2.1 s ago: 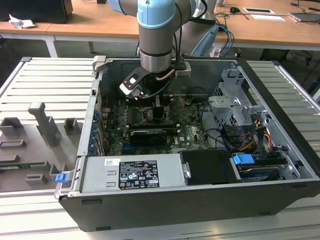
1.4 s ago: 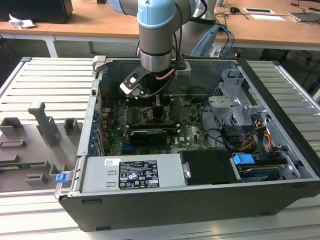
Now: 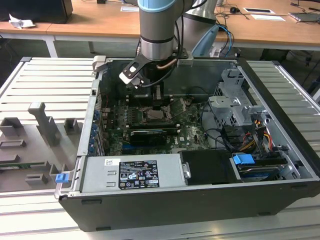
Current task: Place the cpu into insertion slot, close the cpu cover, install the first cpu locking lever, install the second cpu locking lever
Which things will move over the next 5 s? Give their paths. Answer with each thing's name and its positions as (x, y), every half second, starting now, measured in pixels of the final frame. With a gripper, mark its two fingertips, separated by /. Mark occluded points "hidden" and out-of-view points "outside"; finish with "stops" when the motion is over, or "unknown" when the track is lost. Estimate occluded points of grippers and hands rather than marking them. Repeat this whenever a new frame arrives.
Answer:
gripper: (157, 114)/(156, 107) (157, 111)/(157, 111) (157, 111)/(157, 110) (158, 111)/(158, 111) (159, 108)/(159, 108) (159, 108)/(159, 108) (160, 108)/(160, 108) (162, 108)/(162, 108) (165, 108)/(165, 108) (166, 107)/(166, 107) (169, 106)/(169, 106)

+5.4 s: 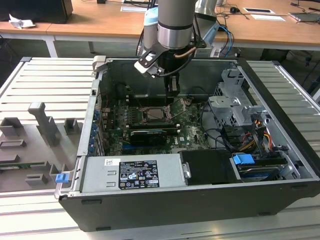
gripper: (169, 104)/(169, 104) (170, 103)/(170, 103) (173, 103)/(173, 103) (176, 103)/(176, 103) (177, 103)/(177, 103) (178, 103)/(178, 103) (178, 103)/(178, 103) (179, 103)/(179, 103) (180, 103)/(180, 103) (181, 103)/(181, 103) (184, 103)/(184, 103)

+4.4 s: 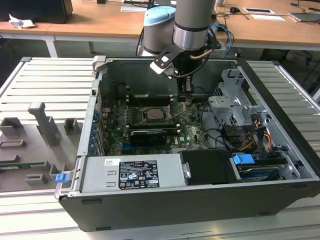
gripper: (181, 103)/(181, 103) (183, 103)/(183, 103) (185, 104)/(185, 103) (185, 104)/(185, 104) (186, 104)/(186, 104) (186, 104)/(186, 104) (186, 104)/(186, 104) (187, 104)/(187, 104) (189, 104)/(189, 104) stops

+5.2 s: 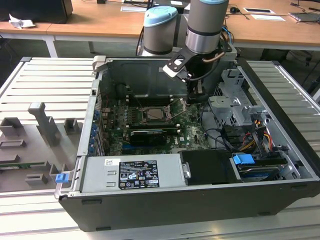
gripper: (190, 105)/(190, 105) (190, 106)/(190, 106) (190, 107)/(190, 107) (189, 107)/(189, 107) (189, 107)/(189, 107) (188, 107)/(188, 107) (188, 107)/(188, 107) (187, 107)/(187, 107) (186, 107)/(186, 107) (184, 107)/(184, 107) (182, 107)/(182, 107)

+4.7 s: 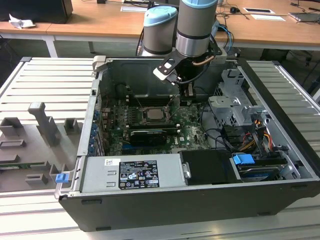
gripper: (182, 107)/(182, 107) (182, 107)/(182, 107) (181, 107)/(181, 107) (180, 107)/(180, 107) (180, 107)/(180, 107) (179, 107)/(179, 107) (178, 107)/(178, 107) (178, 107)/(178, 107) stops

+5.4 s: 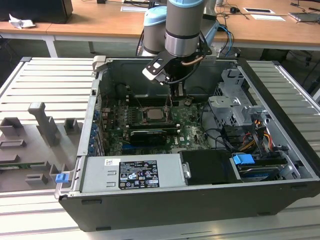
metal CPU socket cover: (169, 106) (163, 109) (155, 114) stops
gripper: (174, 107)/(174, 107) (173, 107)/(173, 107) (171, 107)/(171, 107) (169, 108)/(169, 108) (165, 110)/(165, 109) (164, 110)/(163, 110) (160, 111)/(160, 111) (156, 111)/(156, 111) (156, 111)/(156, 111) (156, 110)/(156, 110) (156, 108)/(156, 108)

